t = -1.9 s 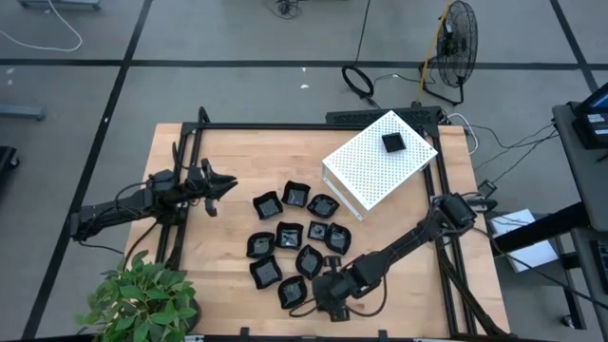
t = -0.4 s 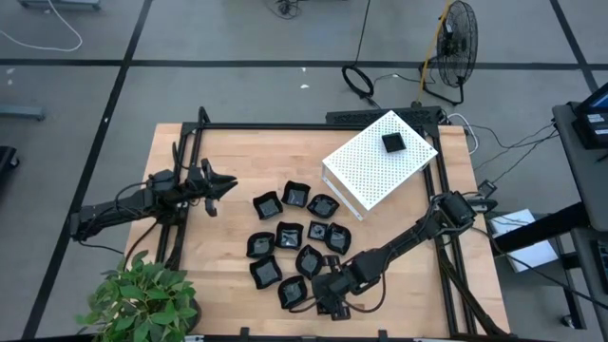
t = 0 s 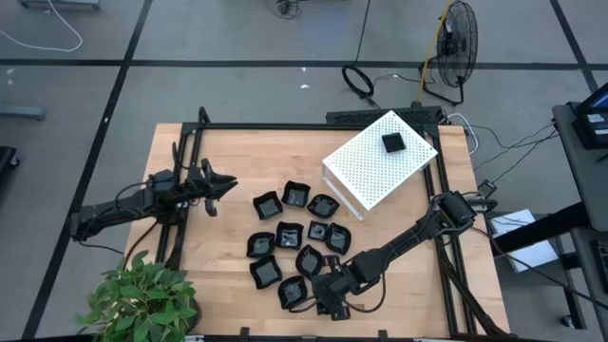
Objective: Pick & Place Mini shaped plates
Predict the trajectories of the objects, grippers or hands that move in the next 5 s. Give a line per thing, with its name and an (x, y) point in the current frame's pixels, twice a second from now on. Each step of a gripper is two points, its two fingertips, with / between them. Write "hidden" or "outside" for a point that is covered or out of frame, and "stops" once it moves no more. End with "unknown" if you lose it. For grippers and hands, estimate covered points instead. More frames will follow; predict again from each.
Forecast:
small black square plate: (325, 306) (325, 306) (325, 306) (325, 307) (325, 308) (326, 299) (331, 260) (356, 209) (386, 156) (391, 144) (391, 143)
robot's right gripper: (323, 296)/(323, 293) (323, 296)/(323, 293) (323, 296)/(323, 293) (323, 299)/(323, 296) (324, 298)/(323, 297) (326, 292)/(326, 292) (331, 256)/(331, 256) (367, 174)/(367, 174) (404, 135)/(404, 135) (405, 130)/(405, 130) (401, 135)/(401, 135)

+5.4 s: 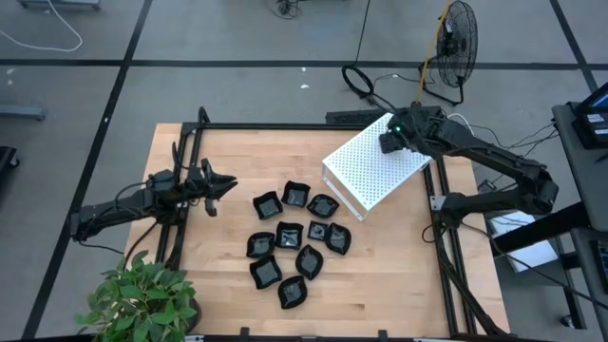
robot's right gripper: (399, 133)/(402, 132) (366, 142)/(370, 139) (322, 199)/(323, 190) (314, 227)/(315, 218) (318, 231)/(320, 223) (322, 233)/(324, 225) (322, 228)/(323, 220) stops

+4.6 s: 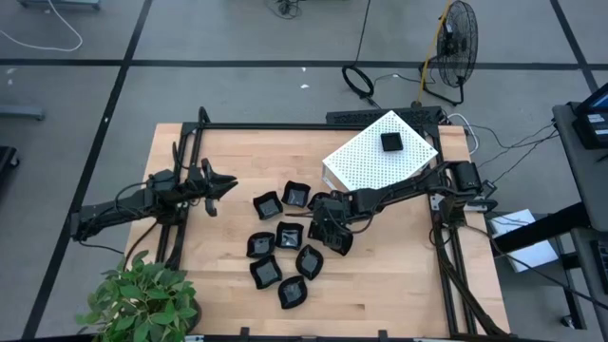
small black square plate: (317, 231) (318, 230) (318, 229) (318, 229) (316, 227) (314, 226) (314, 226) (314, 227) (315, 225) (318, 216) (326, 198)
black leaf-shaped plate: (323, 204) (323, 204) (324, 204) (324, 203) (324, 202) (325, 201) (326, 200) (328, 199) (329, 198) stops
robot's right gripper: (323, 226)/(323, 222) (323, 224)/(324, 222) (324, 222)/(324, 222) (324, 222)/(324, 222) (322, 220)/(322, 220) (320, 218)/(320, 218) (308, 229)/(308, 221) (312, 221)/(312, 214) (314, 221)/(314, 218) (314, 216)/(314, 216) (327, 195)/(327, 195)

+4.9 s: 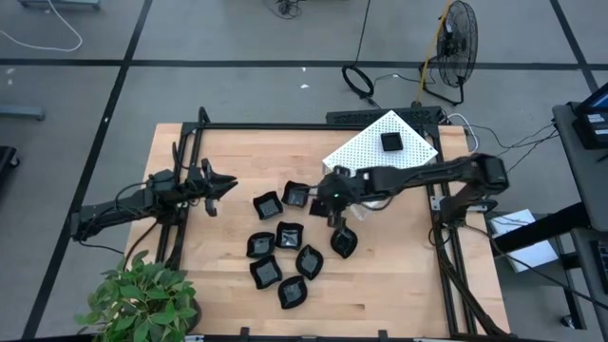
small black square plate: (320, 208) (350, 160) (390, 140) stops
robot's right gripper: (323, 201)/(323, 201) (356, 157)/(356, 157) (397, 135)/(397, 135) (398, 139)/(399, 139) (395, 139)/(400, 137) (333, 181)/(334, 180) (319, 201)/(319, 201) (321, 199)/(321, 199) (323, 215)/(323, 215) (372, 214)/(372, 214) (389, 218)/(389, 218)

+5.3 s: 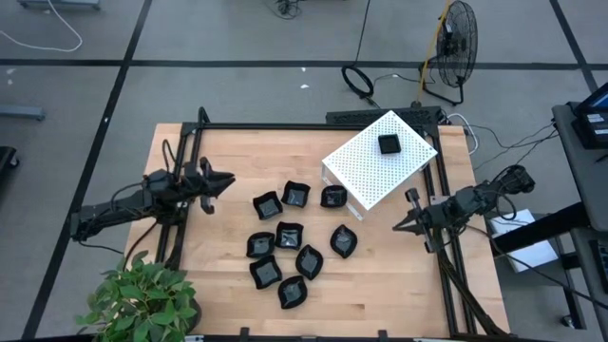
black wavy square plate: (268, 205) (268, 205) (268, 205) (268, 205) (267, 204) (267, 204) (267, 202) (273, 194) (294, 179) (324, 162) (341, 158)
robot's left gripper: (235, 175)/(236, 179) (236, 176)/(236, 180) (239, 173)/(240, 180) (253, 178)/(258, 190) (261, 184)/(266, 195) (262, 187)/(267, 197) (261, 189)/(265, 197) (267, 189)/(267, 189) (290, 161)/(290, 162) (319, 140)/(319, 141) (335, 149)/(335, 149)

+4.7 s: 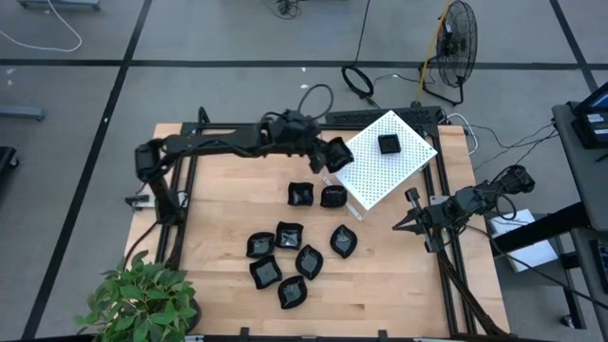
black wavy square plate: (336, 155) (344, 160) (347, 163) stops
robot's left gripper: (329, 144)/(329, 144) (337, 152)/(338, 152) (339, 148)/(341, 151) (334, 140)/(336, 144) (296, 157)/(298, 161) (288, 176)/(290, 179) (292, 176)/(296, 185) (301, 178)/(302, 188) (298, 180)/(299, 187) (298, 180)/(299, 187) (300, 176)/(301, 183)

